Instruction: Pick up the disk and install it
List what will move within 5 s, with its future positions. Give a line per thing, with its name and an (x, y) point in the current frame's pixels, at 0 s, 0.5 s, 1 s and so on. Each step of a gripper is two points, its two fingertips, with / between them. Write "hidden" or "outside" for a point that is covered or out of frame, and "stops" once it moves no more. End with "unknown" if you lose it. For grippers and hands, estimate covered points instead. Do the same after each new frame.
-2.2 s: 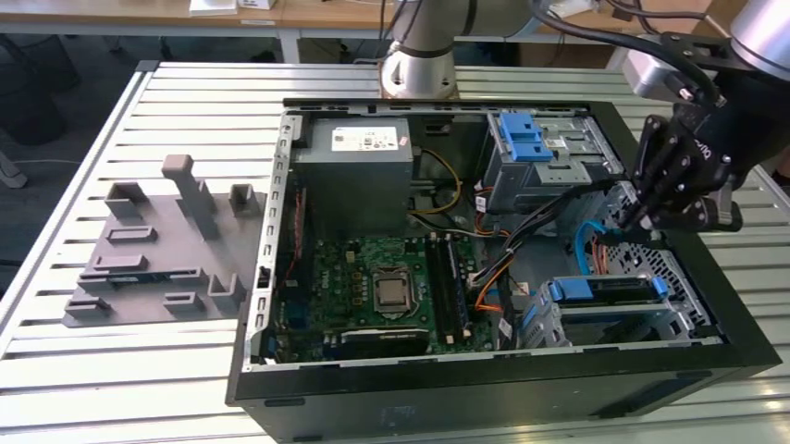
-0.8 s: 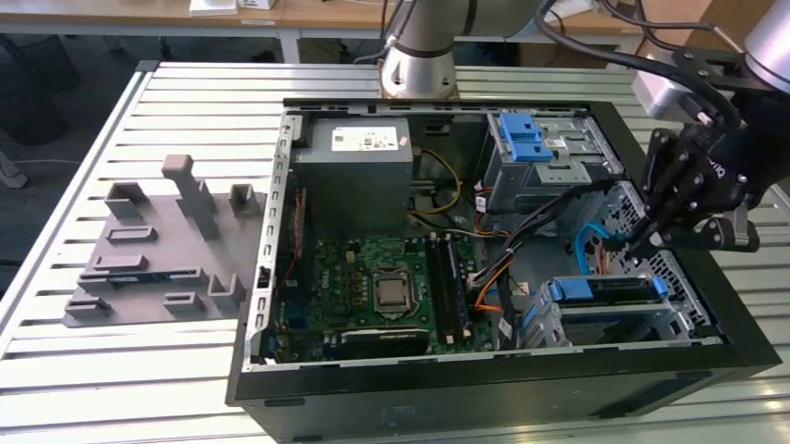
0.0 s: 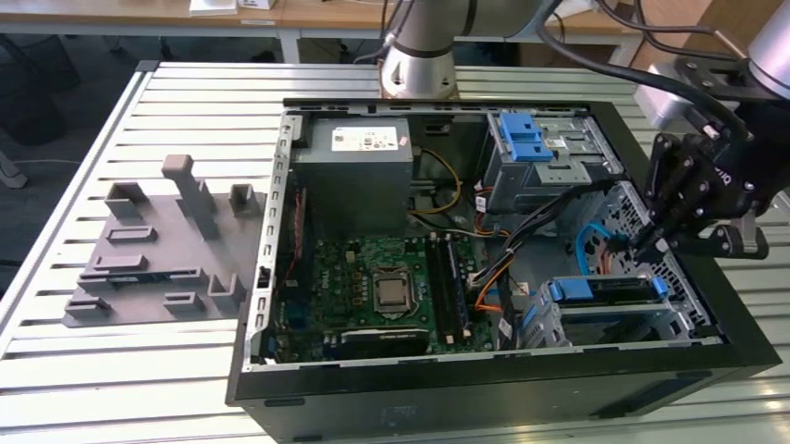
gripper: (646, 249)/(648, 254) (650, 255)/(652, 261) (649, 258)/(651, 263) (645, 259)/(647, 264) (644, 261)/(646, 267) (640, 263)/(643, 269) (637, 265)/(640, 270) (635, 266)/(638, 271) stops

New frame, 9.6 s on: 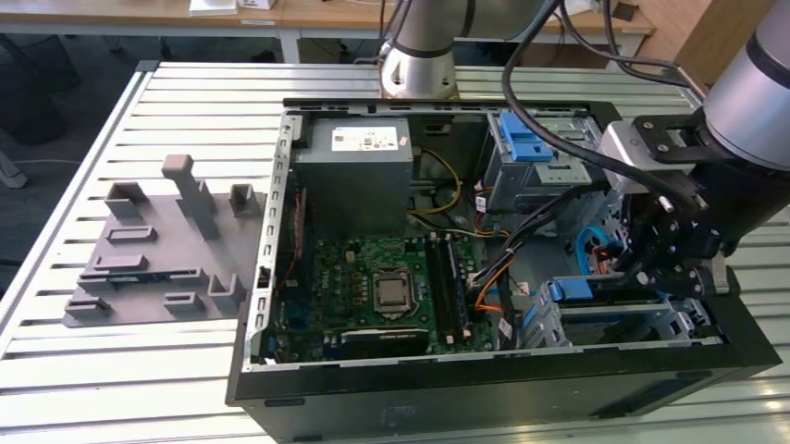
gripper: (627, 269)/(632, 283) (630, 270)/(633, 277) (632, 273)/(632, 274) (632, 273)/(632, 274) (631, 273)/(632, 274) (629, 273)/(629, 274) (622, 274)/(622, 274) (614, 274)/(614, 275) (614, 273)/(614, 274) (619, 267)/(619, 268) (624, 262)/(624, 262)

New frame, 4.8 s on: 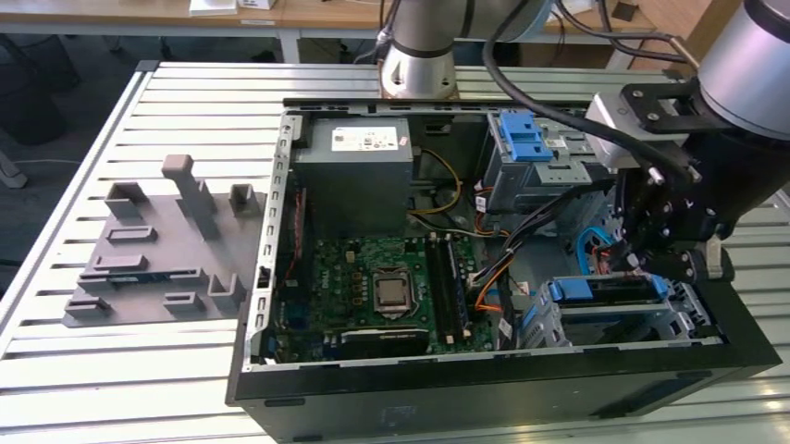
gripper: (622, 264)/(622, 264) (626, 258)/(626, 259) (626, 256)/(627, 257) (627, 255)/(627, 256) (626, 250)/(628, 256) (621, 242)/(628, 256) (618, 237)/(625, 251) (616, 238)/(622, 252) (613, 240)/(620, 254) stops

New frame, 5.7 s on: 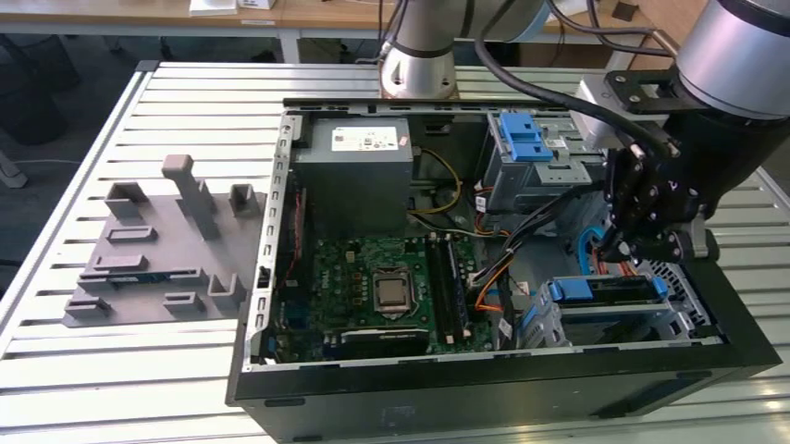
gripper: (612, 251)/(614, 256) (610, 254)/(613, 260) (609, 255)/(611, 261) (609, 258)/(611, 263) (609, 264)/(611, 269) (610, 267)/(613, 273) (610, 270)/(613, 275) stops

